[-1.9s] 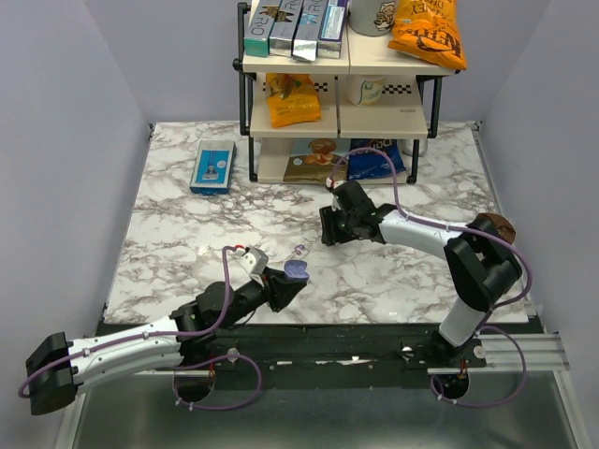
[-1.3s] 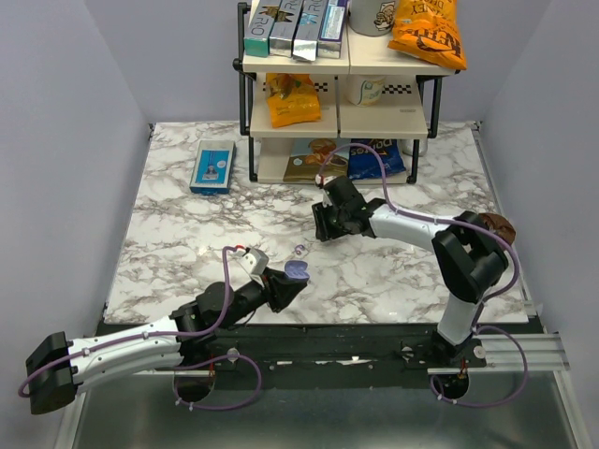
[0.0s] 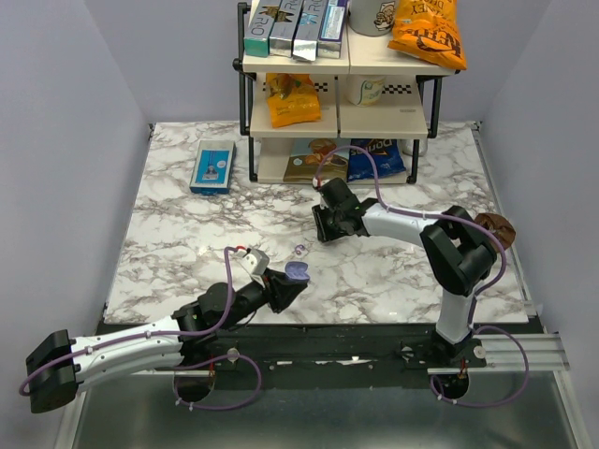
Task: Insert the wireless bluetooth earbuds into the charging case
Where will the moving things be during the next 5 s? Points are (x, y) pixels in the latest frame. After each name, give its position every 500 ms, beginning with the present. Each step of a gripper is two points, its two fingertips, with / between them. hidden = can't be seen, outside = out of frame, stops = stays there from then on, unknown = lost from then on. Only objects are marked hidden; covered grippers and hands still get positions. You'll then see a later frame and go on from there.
lavender earbud charging case: (297, 271) (297, 271) (293, 268) (287, 263) (293, 261) (320, 269) (333, 279) (340, 289) (342, 294) stops
purple earbud: hidden hidden hidden hidden (333, 271) (347, 293) (343, 292) (341, 291) (338, 295) stops
robot's left gripper: (301, 277)/(306, 282) (301, 277)/(307, 282) (301, 276)/(306, 281) (294, 270)/(300, 275) (298, 266)/(303, 272) (331, 276)/(331, 286) (340, 285)/(338, 294) (349, 295)/(346, 304) (350, 298)/(347, 308) stops
robot's right gripper: (319, 238)/(327, 235) (327, 238)/(327, 238) (332, 250)/(332, 250) (320, 250)/(320, 250) (332, 275)/(332, 275) (348, 299)/(348, 299) (345, 294)/(345, 294) (342, 296)/(342, 296) (339, 300)/(339, 300) stops

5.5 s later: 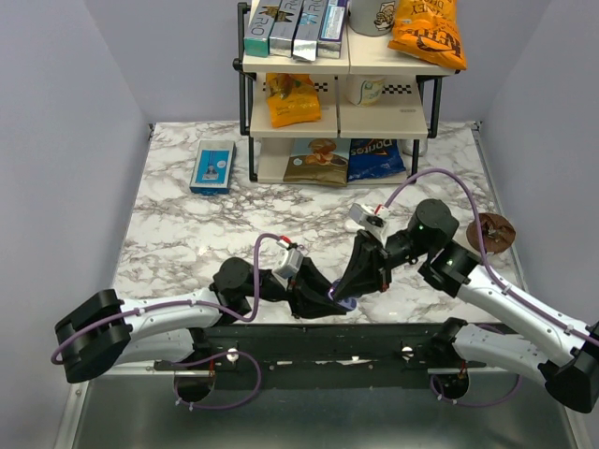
lavender earbud charging case: (343, 295) (342, 293) (338, 288) (332, 282) (317, 255) (309, 236) (315, 229) (320, 224) stops
purple earbud: (333, 294) (333, 291) (335, 288) (337, 285) (337, 266) (340, 244) (341, 229) (339, 219) (335, 221) stops
robot's left gripper: (350, 299)/(348, 310) (349, 297)/(347, 307) (349, 293)/(348, 303) (341, 285)/(341, 296) (326, 260)/(330, 269) (313, 238)/(321, 245) (315, 229)/(324, 235) (323, 224)/(333, 230) (328, 222)/(337, 228) stops
robot's right gripper: (333, 295)/(333, 295) (332, 292)/(332, 292) (333, 289)/(333, 289) (337, 288)/(337, 288) (336, 276)/(336, 276) (338, 230)/(338, 230) (341, 216)/(341, 216) (339, 209)/(339, 209) (335, 212)/(335, 212) stops

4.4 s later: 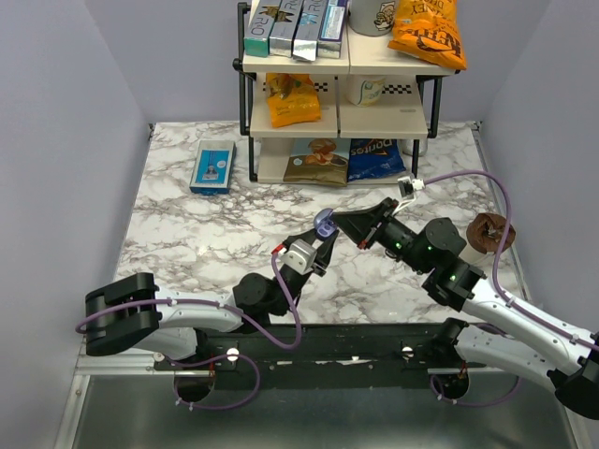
purple earbud: (332, 222) (332, 224) (332, 226) (331, 229) (330, 232) (330, 234) (331, 235) (335, 235) stops
robot's right gripper: (332, 214)/(332, 214) (332, 214)/(332, 214) (333, 217)/(333, 217) (331, 223)/(331, 223) (330, 223)/(330, 223) (329, 224)/(329, 224) (330, 228)/(330, 228) (334, 230)/(334, 230) (341, 221)/(341, 221) stops

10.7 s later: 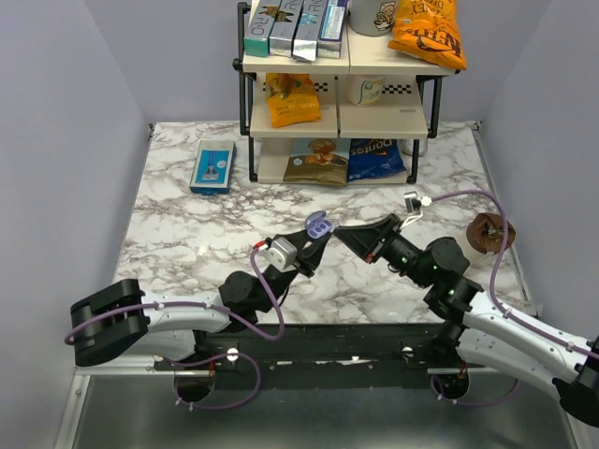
lavender earbud charging case: (318, 224) (264, 218) (258, 220) (259, 221) (260, 222) (258, 223) (257, 225) stops
purple earbud: (336, 234) hidden hidden hidden (316, 267) (316, 267) (316, 267) (318, 266) (320, 265) (328, 259) (329, 260)
robot's left gripper: (322, 224)/(330, 230) (269, 216)/(278, 220) (264, 220)/(273, 223) (265, 221)/(274, 224) (266, 222)/(275, 225) (264, 225)/(273, 228) (264, 226)/(272, 229) stops
robot's right gripper: (335, 228)/(336, 228) (335, 255)/(336, 255) (329, 262)/(330, 262) (319, 252)/(331, 258) (318, 255)/(329, 256) (320, 266)/(329, 264) (317, 267)/(325, 266) (315, 264)/(319, 263) (323, 261)/(324, 261) (330, 256)/(337, 251) (333, 257)/(344, 255)

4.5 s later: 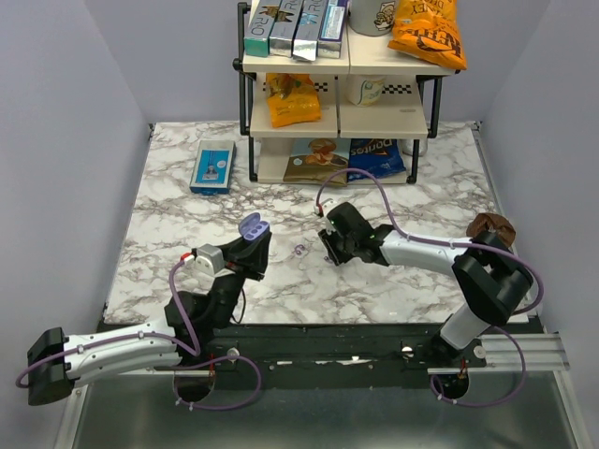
lavender earbud charging case: (254, 227) (255, 228) (255, 229) (255, 229) (255, 230) (266, 227) (284, 221) (304, 229) (323, 255) (326, 266) (328, 269)
purple earbud: (328, 259) (329, 260) (329, 260) (329, 259) (328, 257) (334, 253) (345, 247) (350, 247) (348, 257) (339, 269) (335, 269)
robot's left gripper: (260, 228)/(269, 231) (261, 229)/(269, 232) (262, 230)/(271, 233) (261, 230)/(270, 233) (261, 230)/(269, 233) (261, 231)/(269, 234) (276, 233)/(284, 239) (321, 228)/(324, 237) (325, 261)/(324, 270) (326, 272)/(324, 281) (329, 277)/(327, 286)
robot's right gripper: (330, 256)/(337, 251) (333, 257)/(344, 255) (330, 262)/(338, 265) (330, 259)/(335, 261) (331, 258)/(332, 259) (336, 257)/(336, 257) (346, 237)/(346, 237) (366, 248)/(366, 248) (355, 256)/(355, 256) (347, 266)/(347, 266) (338, 267)/(338, 267)

